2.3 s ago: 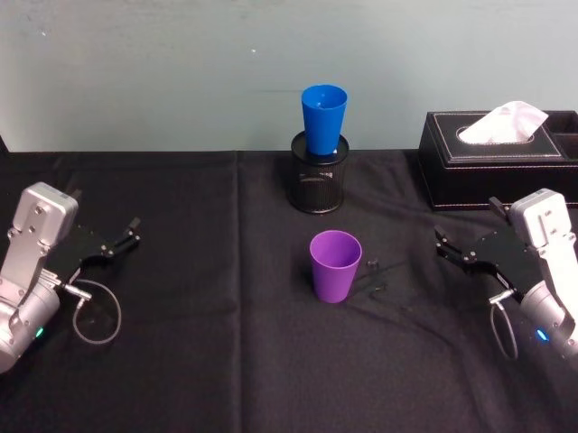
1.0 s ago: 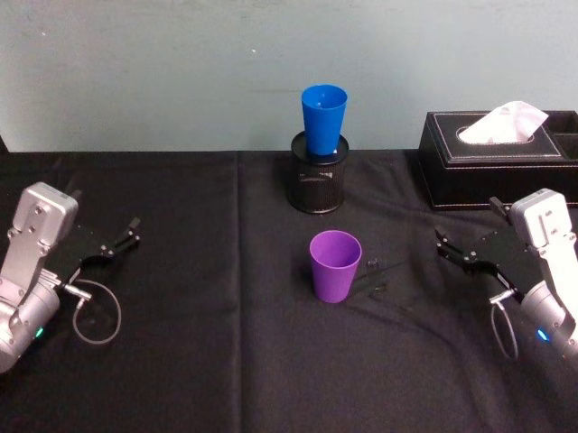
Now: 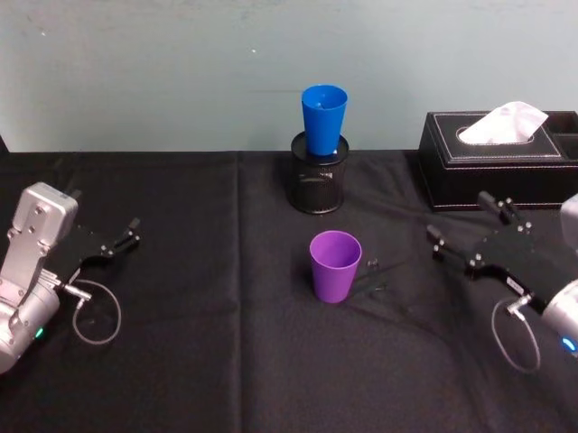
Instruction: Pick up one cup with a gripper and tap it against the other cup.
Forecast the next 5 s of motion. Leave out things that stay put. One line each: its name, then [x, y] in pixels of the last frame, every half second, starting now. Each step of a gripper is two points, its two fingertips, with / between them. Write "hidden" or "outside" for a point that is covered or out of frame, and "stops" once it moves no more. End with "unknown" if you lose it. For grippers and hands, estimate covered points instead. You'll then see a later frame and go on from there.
purple plastic cup: [335, 264] [335, 264] [335, 264] [335, 264] [335, 264] [336, 263] [337, 258] [336, 231] [335, 205] stops
robot's right gripper: [431, 230]/[480, 198] [394, 284]/[433, 248] [350, 292]/[384, 253] [326, 280]/[359, 243] [315, 272]/[348, 237] [318, 269]/[346, 239] [320, 265]/[344, 240] [320, 238]/[345, 211] [316, 207]/[342, 179] stops

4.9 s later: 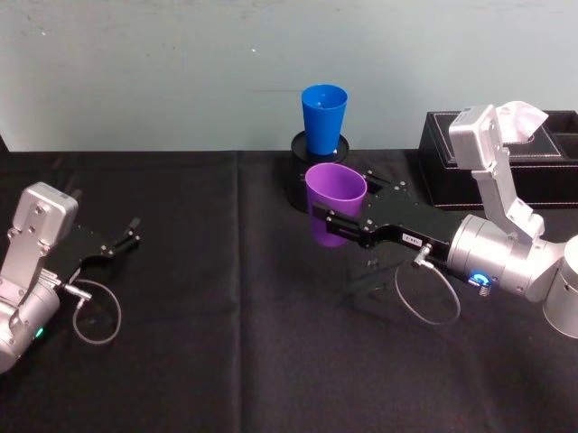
purple plastic cup: [334, 203] [334, 203] [334, 203] [334, 203] [334, 203] [334, 203] [334, 204] [333, 205] [330, 183] [328, 159] [328, 145]
robot's right gripper: [316, 206]/[342, 178] [316, 207]/[342, 178] [316, 207]/[342, 178] [316, 207]/[342, 178] [316, 207]/[342, 178] [316, 207]/[342, 178] [316, 207]/[342, 178] [315, 208]/[341, 179] [313, 182]/[340, 159] [311, 157]/[339, 137] [310, 142]/[339, 124]

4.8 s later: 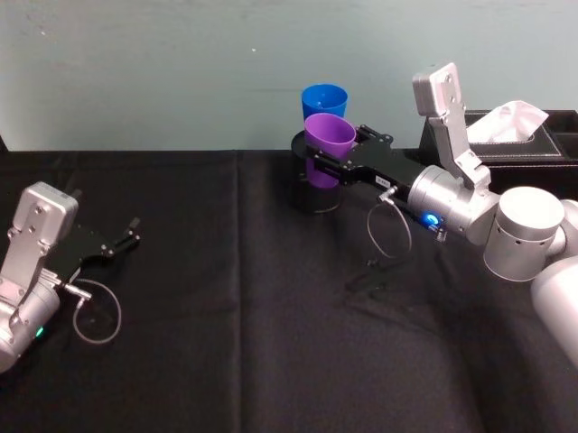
purple plastic cup: [328, 149] [327, 140] [327, 133] stops
robot's right gripper: [311, 148]/[339, 129] [309, 135]/[338, 118] [309, 128]/[338, 112] stops

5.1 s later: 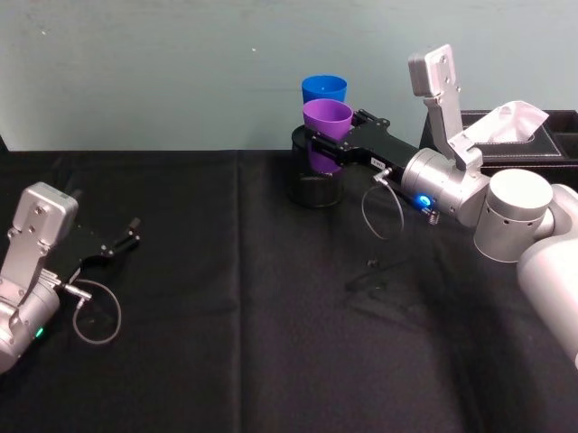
purple plastic cup: [327, 134] [327, 134] [327, 135] [325, 141] [322, 155] [326, 182] [332, 211] [333, 240] [335, 254] [337, 257] [338, 259]
robot's right gripper: [309, 129]/[337, 113] [309, 129]/[337, 113] [309, 129]/[337, 113] [308, 137]/[336, 119] [303, 148]/[331, 128] [306, 180]/[334, 157] [314, 212]/[341, 186] [313, 243]/[340, 217] [318, 254]/[345, 231] [319, 255]/[345, 233] [315, 261]/[351, 230]

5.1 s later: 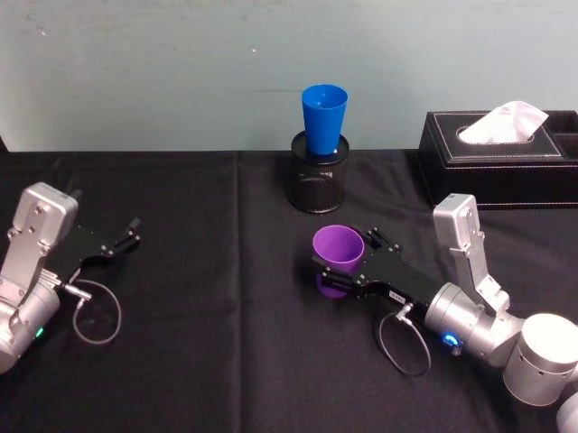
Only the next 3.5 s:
robot's right gripper: [315, 261]/[351, 230] [315, 253]/[352, 221] [340, 197]/[385, 170] [382, 176]/[434, 164] [402, 201]/[455, 195] [396, 213]/[448, 207] stops

